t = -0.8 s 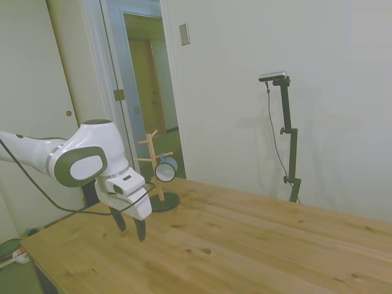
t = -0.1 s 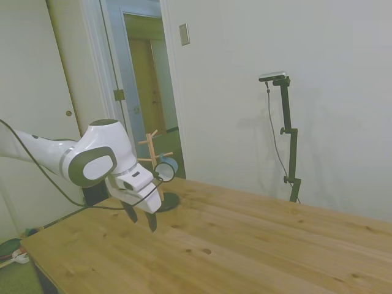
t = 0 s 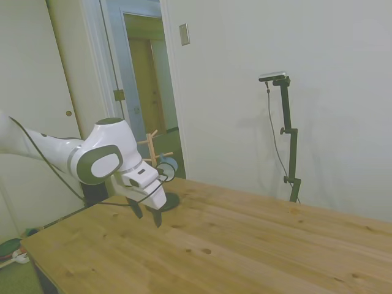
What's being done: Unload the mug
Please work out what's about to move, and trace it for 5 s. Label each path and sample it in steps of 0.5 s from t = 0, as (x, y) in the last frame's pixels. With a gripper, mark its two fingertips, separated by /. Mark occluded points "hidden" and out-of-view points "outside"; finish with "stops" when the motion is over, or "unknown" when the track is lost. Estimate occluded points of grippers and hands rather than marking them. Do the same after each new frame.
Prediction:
gripper: (159, 224)/(142, 216) (173, 202)/(157, 196) (178, 186)/(161, 183) (177, 178)/(160, 175) (178, 178)/(161, 176) (182, 172)/(163, 170) (184, 169)/(166, 171) (186, 165)/(168, 167) (185, 165)/(170, 168) (181, 165)/(172, 166) (174, 161)/(173, 161)

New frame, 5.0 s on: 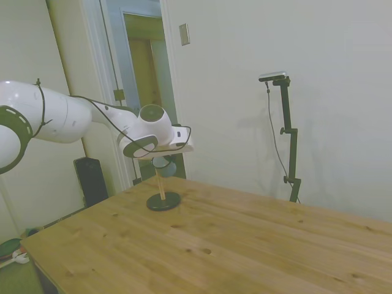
blue enamel mug: (164, 165) (169, 162) (176, 160) (183, 162) (171, 183) (160, 203) (153, 220) (151, 229) (154, 231) stops
gripper: (174, 161)/(173, 161) (176, 161)/(175, 161) (187, 155)/(187, 155) (196, 157)/(196, 157) (185, 176)/(185, 176) (169, 201)/(169, 201) (163, 218)/(163, 218) (164, 229)/(164, 229) (167, 229)/(167, 229) (168, 228)/(164, 228) (178, 228)/(156, 226)

